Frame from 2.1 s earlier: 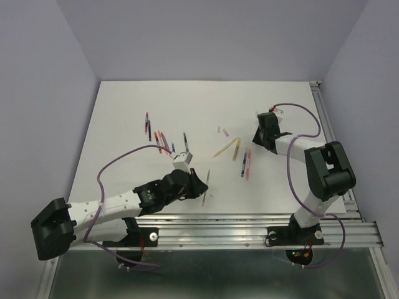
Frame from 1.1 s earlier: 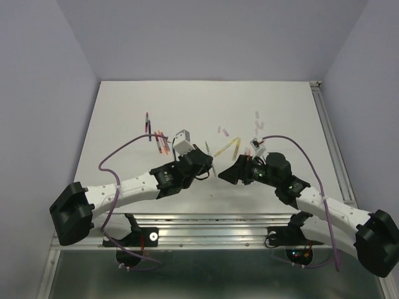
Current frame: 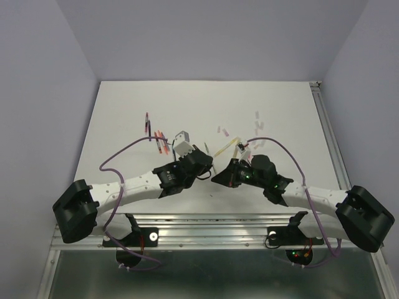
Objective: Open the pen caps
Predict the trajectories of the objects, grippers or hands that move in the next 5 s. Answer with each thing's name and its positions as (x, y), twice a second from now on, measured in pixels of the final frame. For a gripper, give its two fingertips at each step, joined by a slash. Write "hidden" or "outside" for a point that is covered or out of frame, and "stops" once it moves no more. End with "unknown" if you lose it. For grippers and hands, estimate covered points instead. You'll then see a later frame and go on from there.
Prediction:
thin grey pen: (211, 159) (195, 136) (188, 145) (173, 166) (167, 169) stops
robot's left gripper: (210, 158)/(210, 158) (195, 136)/(195, 136) (187, 143)/(187, 143) (171, 164)/(171, 164) (167, 167)/(167, 167) (167, 167)/(168, 166) (162, 164)/(176, 159) (189, 141)/(207, 142) (217, 141)/(231, 146) (220, 144)/(230, 148) (224, 145)/(227, 148)
robot's right gripper: (211, 180)/(211, 180) (212, 205)/(212, 205) (228, 188)/(229, 188) (252, 172)/(252, 172) (252, 161)/(253, 161) (252, 159)/(256, 161) (252, 152)/(265, 157) (253, 150)/(270, 157) (252, 158)/(268, 164) stops

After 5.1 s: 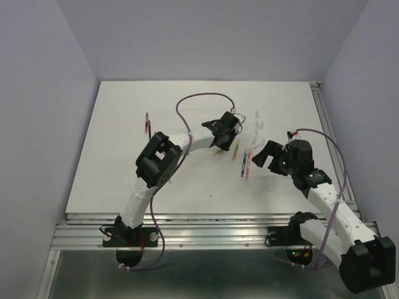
thin yellow pen: (225, 146) (226, 148) (223, 156) (219, 171) (215, 181) (212, 184) (212, 187) (212, 201) (211, 195) (209, 191) (208, 181)
robot's left gripper: (224, 146)/(227, 148) (226, 147)/(227, 148) (222, 152)/(223, 153) (215, 181)/(216, 181) (214, 180)/(215, 180) (212, 181)/(213, 182) (212, 182)/(213, 182) (213, 199)/(214, 199) (211, 191)/(212, 192) (209, 189)/(210, 189) (208, 179)/(209, 179)
robot's right gripper: (252, 159)/(268, 165) (252, 159)/(268, 165) (248, 160)/(263, 164) (231, 163)/(241, 165) (212, 172)/(225, 174) (210, 163)/(216, 164) (212, 161)/(213, 162) (238, 135)/(240, 136) (259, 146)/(260, 147) (259, 151)/(263, 154) (251, 142)/(269, 151)

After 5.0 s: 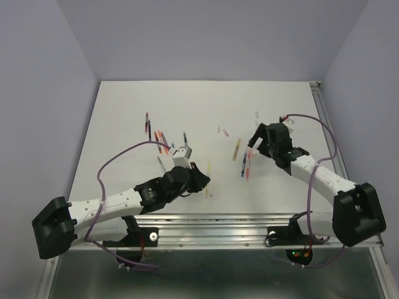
thin yellow pen: (208, 180) (211, 163) (211, 164) (211, 163) (191, 141) (187, 162) (181, 177) stops
robot's left gripper: (207, 178)/(208, 178) (210, 162)/(212, 161) (211, 162)/(212, 162) (210, 161)/(211, 160) (188, 131)/(189, 131) (187, 167)/(188, 166) (178, 177)/(180, 176) (177, 175)/(182, 174) (181, 158)/(200, 155) (207, 143)/(225, 142) (228, 143)/(244, 146)
robot's right gripper: (251, 142)/(268, 150) (213, 180)/(226, 178) (208, 181)/(214, 180) (209, 182)/(209, 182) (206, 211)/(207, 210) (236, 179)/(237, 179) (260, 169)/(262, 170) (259, 164)/(261, 164) (254, 158)/(267, 164) (258, 146)/(274, 154) (264, 144)/(281, 154)

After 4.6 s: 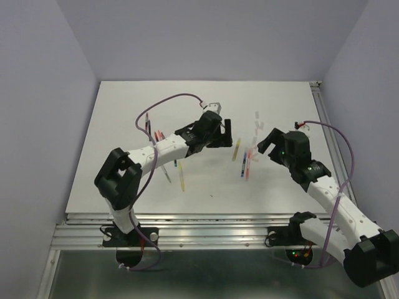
thick yellow highlighter: (236, 149) (236, 149) (236, 148) (235, 148) (228, 148) (211, 171) (205, 183) (204, 183) (201, 182) (199, 185) (195, 185)
robot's left gripper: (213, 141)/(232, 141) (227, 146)/(242, 149) (230, 148)/(239, 150) (232, 150)/(233, 150) (227, 150)/(228, 151) (208, 172)/(209, 172) (206, 183)/(207, 184) (203, 184)/(204, 184) (201, 183)/(202, 183) (202, 192)/(203, 192) (194, 185)/(195, 185)
robot's right gripper: (259, 144)/(276, 153) (264, 143)/(282, 154) (266, 144)/(283, 154) (267, 144)/(284, 155) (266, 145)/(283, 155) (231, 168)/(241, 174) (207, 169)/(218, 172) (201, 168)/(204, 169) (201, 168)/(201, 168) (220, 133)/(222, 133) (254, 142)/(255, 143)

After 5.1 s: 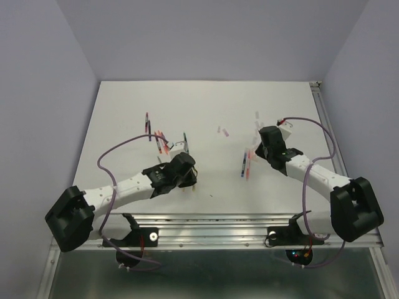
thick yellow highlighter: (195, 179) (189, 174) (196, 174) (205, 174) (212, 174) (214, 173) (216, 173) stops
blue pen: (244, 163) (244, 163) (244, 163) (244, 163) (243, 162) (242, 162) (241, 162) (236, 165) (228, 165) (216, 179) (215, 185)
robot's left gripper: (193, 178)/(195, 178) (188, 174)/(189, 174) (185, 173)/(197, 171) (204, 156)/(223, 156) (231, 155)/(248, 159) (236, 160)/(246, 163) (239, 161)/(243, 163) (235, 166)/(236, 166) (228, 165)/(229, 165) (217, 178)/(217, 179) (214, 185)/(215, 185)
robot's right gripper: (260, 148)/(261, 148) (265, 160)/(267, 160) (260, 160)/(266, 163) (262, 146)/(280, 157) (270, 152)/(287, 164) (270, 155)/(287, 166) (270, 155)/(287, 166) (270, 155)/(287, 167) (258, 158)/(274, 167) (242, 161)/(249, 167) (219, 174)/(229, 178)

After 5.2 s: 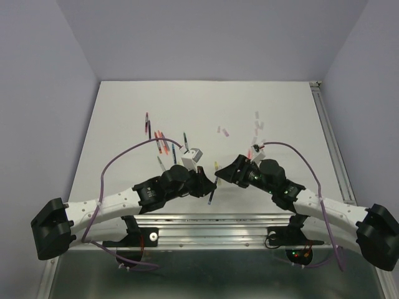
blue pen: (214, 188) (214, 188) (214, 189) (205, 198) (195, 177) (197, 174) (209, 171) (214, 171) stops
robot's left gripper: (215, 185)/(215, 185) (214, 186)/(215, 186) (215, 187)/(215, 187) (206, 194)/(207, 194) (195, 174)/(196, 174) (193, 171)/(198, 170) (198, 164)/(216, 165) (232, 160)/(250, 165) (241, 163)/(254, 168) (239, 164)/(247, 168) (240, 164)/(243, 165)
robot's right gripper: (215, 172)/(224, 176) (213, 168)/(216, 169) (216, 161)/(218, 162) (248, 144)/(250, 146) (265, 151)/(267, 152) (264, 152)/(268, 155) (261, 145)/(278, 156) (270, 153)/(286, 166) (271, 154)/(287, 166) (270, 156)/(287, 168) (270, 157)/(287, 169)

